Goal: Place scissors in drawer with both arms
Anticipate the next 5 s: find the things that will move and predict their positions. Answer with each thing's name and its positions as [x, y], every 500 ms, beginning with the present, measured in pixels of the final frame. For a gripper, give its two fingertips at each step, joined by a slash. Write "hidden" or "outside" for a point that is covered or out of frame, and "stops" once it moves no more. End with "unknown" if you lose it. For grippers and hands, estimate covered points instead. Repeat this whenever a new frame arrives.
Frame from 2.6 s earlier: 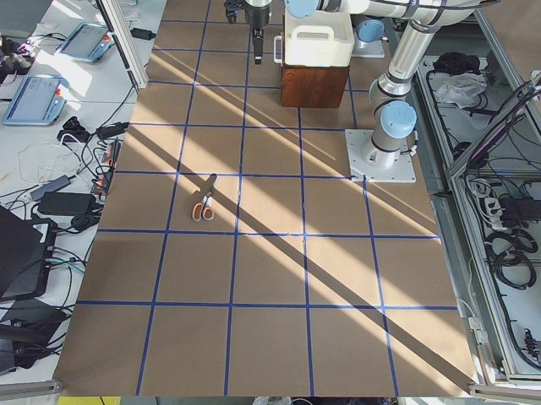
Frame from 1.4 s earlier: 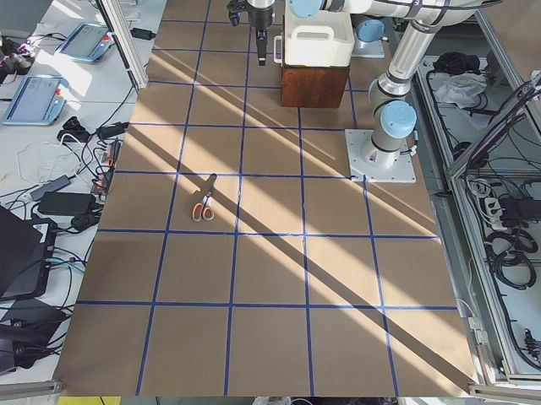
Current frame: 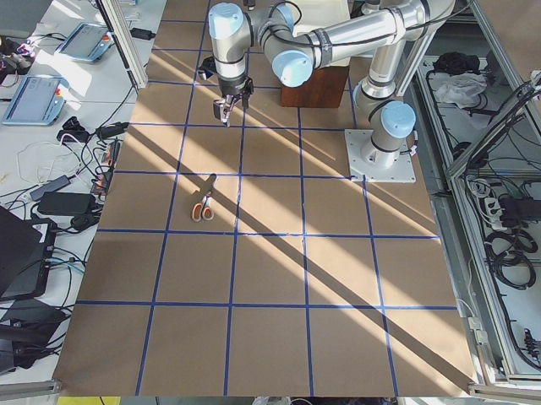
orange-handled scissors: [205, 202] [205, 202] [205, 202] [205, 202] [205, 202] [205, 202] [205, 203] [205, 204] [205, 204] [204, 200] [203, 180]
wooden drawer with white handle: [302, 56] [302, 56] [302, 56] [302, 56] [302, 56] [302, 56] [301, 56] [301, 56] [299, 56] [293, 56] [285, 56]
robot's left gripper: [225, 131]/[244, 116] [208, 162]/[233, 154] [196, 182]/[221, 180] [195, 192]/[219, 193] [196, 194]/[219, 196] [198, 196]/[220, 198] [199, 198]/[221, 200] [200, 200]/[221, 202] [203, 202]/[217, 203] [204, 201]/[213, 202] [199, 191]/[208, 192]
robot's right gripper: [251, 24]/[245, 15] [259, 39]/[243, 37] [266, 43]/[247, 47] [272, 45]/[254, 53] [275, 46]/[259, 56] [280, 48]/[264, 59] [281, 50]/[265, 60] [279, 54]/[267, 61] [277, 56]/[267, 61] [270, 56]/[260, 61] [261, 56]/[252, 60]

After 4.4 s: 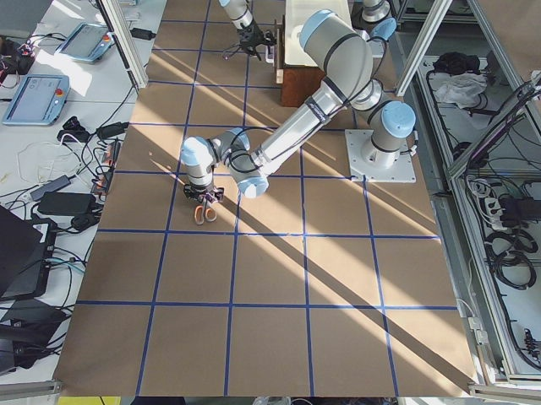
orange-handled scissors: [205, 205] [204, 186] [203, 166] [203, 149] [208, 139] [209, 139] [210, 139] [211, 139] [211, 140] [211, 140] [211, 133]
wooden drawer with white handle: [295, 56] [287, 56] [279, 56] [272, 56] [267, 56] [265, 56] stops
robot's left gripper: [204, 202]/[213, 203] [201, 195]/[210, 196] [198, 170]/[207, 172] [202, 149]/[212, 151] [208, 140]/[217, 141] stops
robot's right gripper: [272, 56]/[263, 61] [263, 55]/[254, 60] [256, 56]/[246, 60] [249, 56]/[239, 59] [243, 57]/[233, 60] [241, 55]/[231, 58] [240, 57]/[231, 60] [238, 58]/[229, 60] [238, 57]/[227, 60] [236, 49]/[219, 52] [236, 34]/[218, 32]

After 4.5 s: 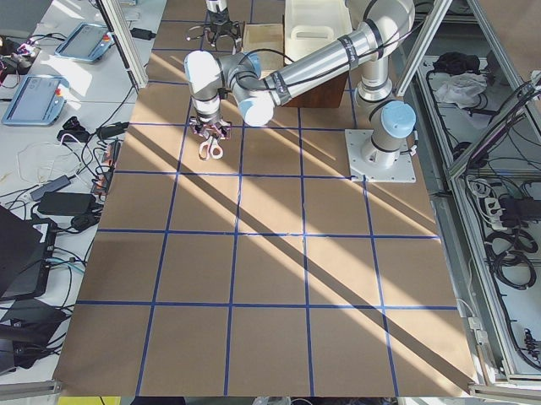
orange-handled scissors: [211, 140] [211, 133] [211, 126] [217, 108] [227, 82] [237, 62] [247, 55] [257, 52] [263, 54] stops
robot's left gripper: [210, 141]/[220, 142] [211, 141]/[220, 143] [211, 132]/[220, 134] [215, 105]/[224, 107] [224, 82]/[232, 84] [236, 63]/[244, 65] [248, 56]/[256, 57] [257, 57]/[265, 57] [262, 56]/[269, 57] stops
robot's right gripper: [236, 49]/[219, 52] [236, 34]/[218, 32] [250, 15]/[233, 8] [262, 1]/outside outside outside stops

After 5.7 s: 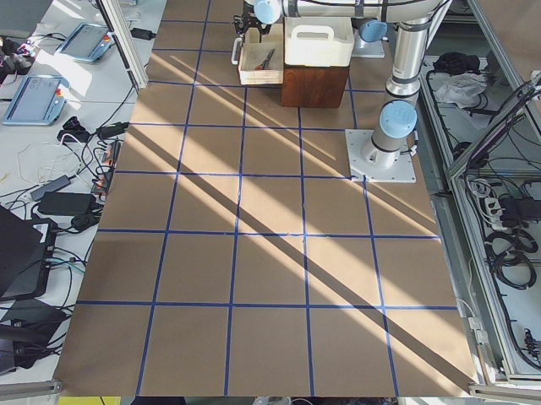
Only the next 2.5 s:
robot's left gripper: [246, 43]/[261, 43] [237, 43]/[250, 35] [239, 59]/[246, 43] [240, 81]/[243, 63] [247, 77]/[248, 59] [254, 73]/[255, 55]

